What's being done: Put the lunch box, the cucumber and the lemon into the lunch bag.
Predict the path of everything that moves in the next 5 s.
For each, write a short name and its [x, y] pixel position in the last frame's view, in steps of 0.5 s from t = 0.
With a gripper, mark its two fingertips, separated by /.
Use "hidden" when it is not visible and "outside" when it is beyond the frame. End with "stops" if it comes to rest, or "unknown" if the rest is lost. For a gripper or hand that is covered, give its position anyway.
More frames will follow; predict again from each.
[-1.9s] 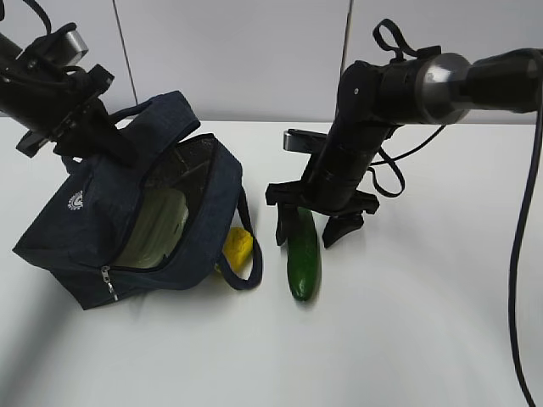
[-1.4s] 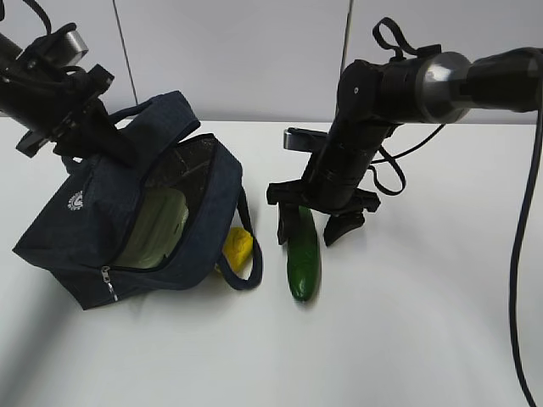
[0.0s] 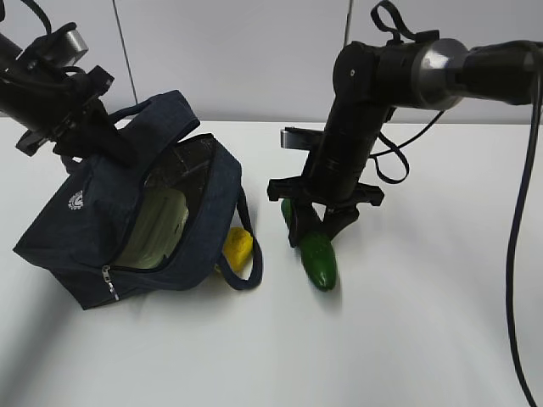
navy lunch bag: [136, 208] [134, 208] [133, 207] [133, 206] [133, 206] [133, 205] [131, 203] [127, 201] [127, 200] stops
green cucumber: [311, 242] [269, 200] [233, 178] [206, 183] [195, 187] [188, 196] [177, 199] [174, 194] [174, 194] [177, 192] [179, 190]
pale green lunch box: [148, 231] [146, 231] [146, 231] [147, 230] [146, 229] [145, 229] [141, 226] [137, 224] [138, 223] [140, 221] [142, 220]
robot's left gripper: [126, 161]/[126, 161] [122, 163]/[122, 163] [128, 158]/[128, 158] [138, 148]/[138, 148] [141, 145]/[141, 145] [142, 144]/[142, 144] [127, 139]/[127, 139] [117, 141]/[117, 141] [119, 138]/[119, 138] [124, 131]/[124, 131] [127, 125]/[127, 125]
robot's right gripper: [298, 239]/[321, 239] [247, 196]/[269, 203] [217, 161]/[238, 173] [191, 183]/[213, 196] [187, 160]/[211, 175] [180, 153]/[216, 177] [193, 173]/[227, 193] [203, 176]/[236, 192] [213, 176]/[236, 186] [215, 192]/[238, 201] [223, 195]/[229, 198]

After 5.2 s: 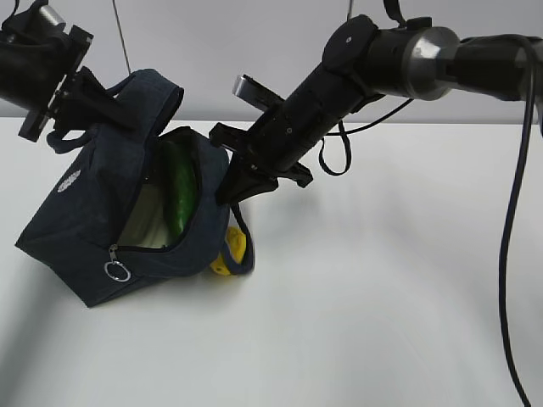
navy lunch bag: [128, 196] [138, 191] [140, 188] [130, 191] [127, 193] [121, 195] [100, 199] stops
green cucumber: [180, 189] [188, 178] [180, 167] [162, 161] hidden hidden hidden hidden hidden hidden hidden
robot's left gripper: [127, 124]/[127, 124] [129, 122]/[129, 122] [125, 117]/[125, 117] [96, 148]/[96, 148] [90, 152]/[90, 152] [79, 155]/[79, 155] [39, 162]/[39, 162] [34, 162]/[34, 162] stops
robot's right gripper: [225, 197]/[227, 198] [232, 181]/[232, 181] [230, 153]/[230, 153] [200, 145]/[201, 145] [196, 144]/[196, 145] [186, 140]/[202, 146] [171, 120]/[205, 131] [214, 123]/[248, 130] [236, 154]/[270, 157] [243, 186]/[276, 188] [221, 207]/[256, 209]

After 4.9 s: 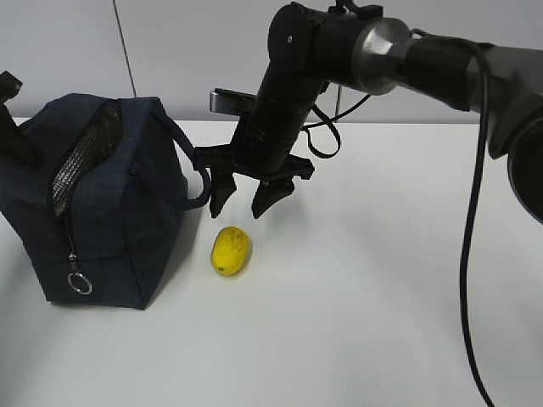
yellow lemon: [230, 251] [232, 250] [234, 250] [236, 249] [237, 249] [238, 248] [242, 234] [239, 200] [194, 167] [148, 134] [118, 116]
robot's left gripper: [31, 164]/[31, 164] [31, 164]/[31, 164] [31, 164]/[31, 164] [31, 164]/[31, 164] [31, 164]/[31, 164] [31, 164]/[31, 164] [31, 164]/[31, 164] [31, 164]/[31, 164] [31, 164]/[31, 164] [36, 159]/[36, 159] [47, 150]/[47, 150]
robot's right gripper: [221, 207]/[256, 208] [217, 226]/[253, 227] [219, 243]/[254, 244] [221, 243]/[256, 244] [224, 243]/[258, 243] [227, 242]/[255, 243] [234, 232]/[259, 231] [230, 196]/[256, 196] [220, 145]/[248, 148] [136, 72]/[167, 88] [113, 109]/[142, 125]

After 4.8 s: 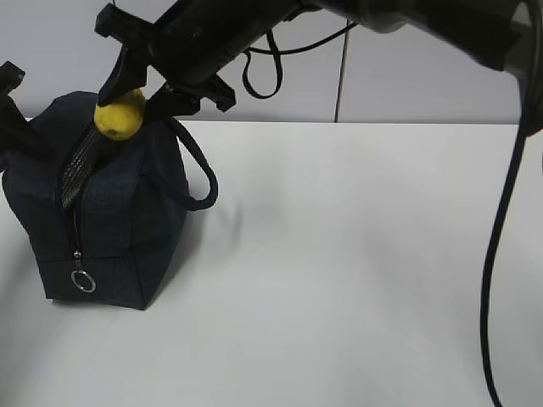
navy lunch bag: [99, 200] [108, 198] [112, 196] [113, 196] [110, 197] stops
yellow lemon: [120, 114] [116, 120] [122, 156] [126, 176] hidden hidden hidden hidden hidden hidden [126, 178]
robot's left gripper: [41, 155]/[41, 155] [60, 139]/[60, 139] [68, 136]/[68, 136] [68, 136]/[68, 136] [62, 145]/[62, 145] stops
robot's right gripper: [115, 98]/[145, 113] [110, 100]/[141, 118] [105, 117]/[148, 141] [104, 94]/[147, 112] [152, 84]/[194, 92] [179, 62]/[220, 63] [208, 82]/[247, 78] [226, 103]/[265, 95] [172, 146]/[213, 150] [148, 115]/[189, 125] [152, 145]/[187, 153]

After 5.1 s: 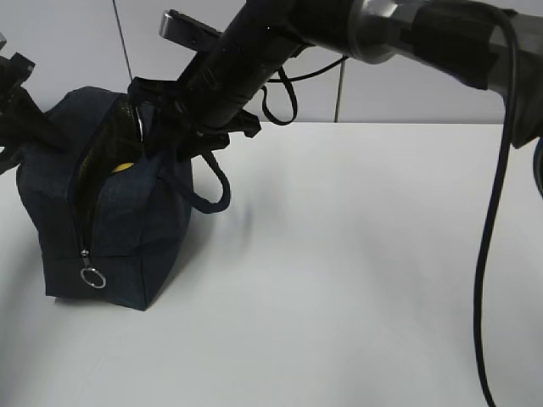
navy lunch bag: [108, 198] [144, 195] [209, 186] [258, 168] [288, 184] [295, 189] stops
yellow lemon: [126, 178] [153, 180] [211, 180] [266, 167] [303, 171] [310, 174] [306, 173] hidden hidden hidden hidden
pale green lunch box: hidden hidden hidden [272, 191] [296, 205] [303, 208] hidden hidden hidden [305, 209] [305, 209]
robot's left gripper: [60, 148]/[60, 148] [112, 150]/[112, 150] [180, 137]/[180, 137] [229, 118]/[229, 118] [270, 140]/[270, 140] [273, 144]/[273, 144] [272, 144]/[273, 143] [265, 148]/[275, 132] [239, 127]/[248, 107] [192, 159]/[207, 146] [135, 165]/[154, 162]
robot's right gripper: [157, 146]/[182, 152] [195, 166]/[196, 166] [258, 132]/[258, 132] [300, 101]/[300, 101] [329, 125]/[329, 125] [345, 126]/[345, 126] [328, 130]/[333, 130] [309, 133]/[339, 130] [315, 104]/[346, 101] [340, 12]/[376, 11] [418, 5]/[447, 3]

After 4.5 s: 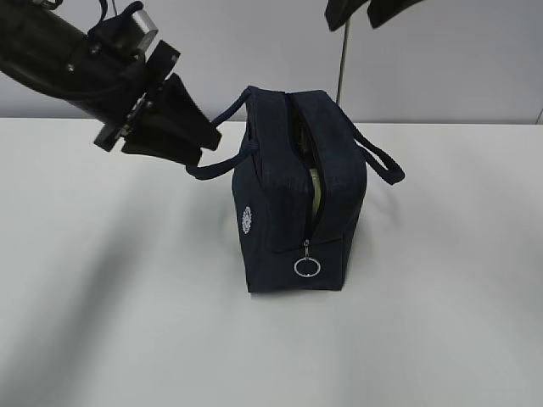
robot's left gripper: [196, 156]/[210, 143] [136, 164]/[155, 160] [122, 159]/[146, 160] [116, 151]/[144, 151] [122, 151]/[150, 151] [123, 151]/[150, 151] [123, 151]/[150, 151] [122, 151]/[150, 151] [114, 151]/[142, 152] stops
robot's right gripper: [338, 18]/[374, 16] [414, 2]/[443, 0] [479, 70]/[503, 62] [474, 189]/[494, 172] [460, 232]/[478, 215] [526, 352]/outside [466, 289]/[487, 276] [385, 301]/[402, 285] [346, 295]/[363, 282] [327, 273]/[343, 261] [317, 290]/[343, 268]

